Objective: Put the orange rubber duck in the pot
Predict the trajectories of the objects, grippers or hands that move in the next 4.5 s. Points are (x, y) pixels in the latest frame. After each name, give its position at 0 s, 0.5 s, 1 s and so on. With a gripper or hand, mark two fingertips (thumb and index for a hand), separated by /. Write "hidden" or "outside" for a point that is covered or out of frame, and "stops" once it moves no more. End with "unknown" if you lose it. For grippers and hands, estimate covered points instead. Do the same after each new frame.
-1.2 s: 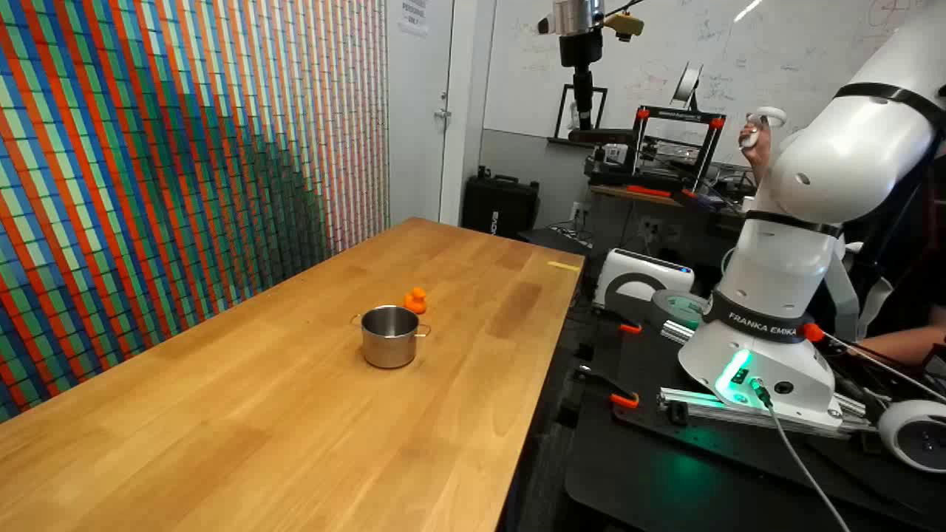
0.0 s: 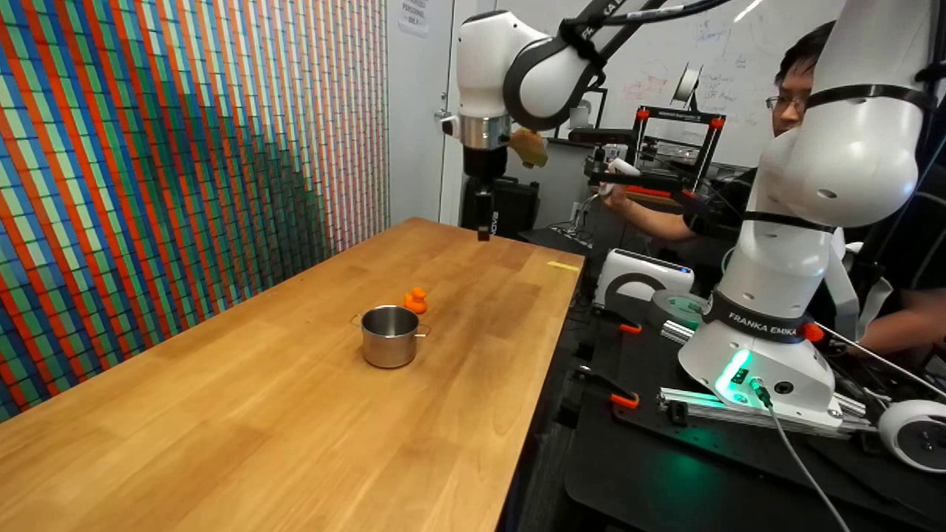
orange rubber duck: (415, 301) (415, 301) (415, 301) (419, 303) (423, 291) (421, 285) (414, 289) (402, 314) (392, 341) (392, 341)
human hand: (613, 183)/(600, 189) (594, 183)/(580, 185) (598, 192)/(586, 194) (608, 190)/(595, 190) (628, 164)/(614, 166) (628, 158)/(614, 159) (620, 157)/(606, 156) (625, 148)/(612, 149) (658, 135)/(644, 141) (681, 129)/(667, 136)
gripper: (486, 215)/(485, 237) (445, 268)/(437, 292) (421, 286)/(409, 308) (416, 304)/(409, 313) (426, 294)/(419, 302) (416, 282)/(408, 289) (414, 296)/(407, 302) (399, 300)/(389, 311) (417, 256)/(406, 275) (462, 189)/(456, 206)

